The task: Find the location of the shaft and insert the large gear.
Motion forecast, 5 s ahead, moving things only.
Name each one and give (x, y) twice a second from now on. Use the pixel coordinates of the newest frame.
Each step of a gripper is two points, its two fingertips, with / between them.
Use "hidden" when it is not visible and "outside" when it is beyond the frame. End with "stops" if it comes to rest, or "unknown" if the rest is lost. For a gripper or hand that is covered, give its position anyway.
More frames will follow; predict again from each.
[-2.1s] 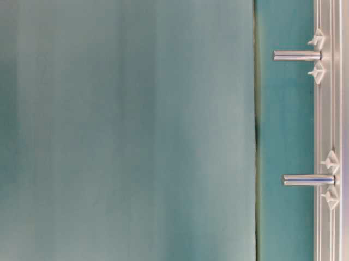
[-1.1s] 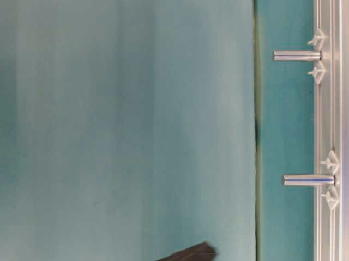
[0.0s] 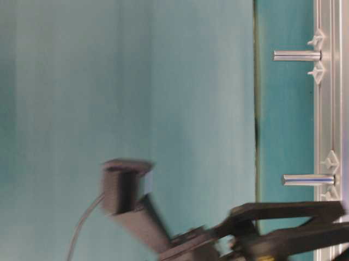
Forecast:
large blue gear: hidden hidden hidden hidden hidden hidden (267, 99) (251, 64) (273, 48) (274, 50) (275, 52)
black robot gripper: (348, 228)/(344, 208) outside outside outside outside outside (261, 99)/(254, 106) (249, 63)/(243, 72) (273, 42)/(266, 53) stops

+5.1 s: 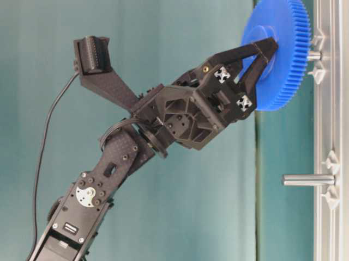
black robot gripper: (275, 42)/(268, 54) (276, 48)/(269, 58) (275, 45)/(267, 56) (273, 43)/(266, 54) (272, 41)/(265, 52) (272, 42)/(265, 53) (273, 50)/(266, 58) (273, 54)/(266, 60) (272, 50)/(265, 58) (271, 50)/(264, 57) (271, 53)/(264, 58)

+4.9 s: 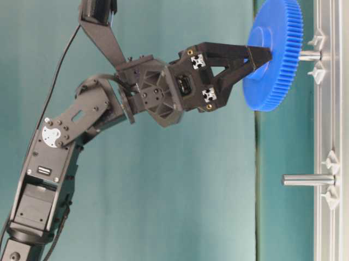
large blue gear: (273, 53) (274, 54) (274, 54) (273, 54) (295, 54) (310, 54) stops
black robot gripper: (270, 53)/(264, 58) (271, 53)/(265, 59) (272, 55)/(265, 59) (270, 59)/(263, 60) (249, 49)/(242, 50) (242, 48)/(236, 50) (224, 72)/(217, 76) (182, 102)/(177, 113) (157, 147)/(150, 152) (153, 190)/(148, 184) (135, 205)/(133, 213)

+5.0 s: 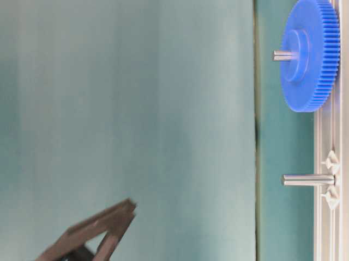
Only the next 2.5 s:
black robot gripper: (135, 205)/(133, 213) (132, 221)/(128, 225) (129, 238)/(123, 237) (128, 250)/(121, 246) (129, 256)/(122, 252) (132, 259)/(124, 254)

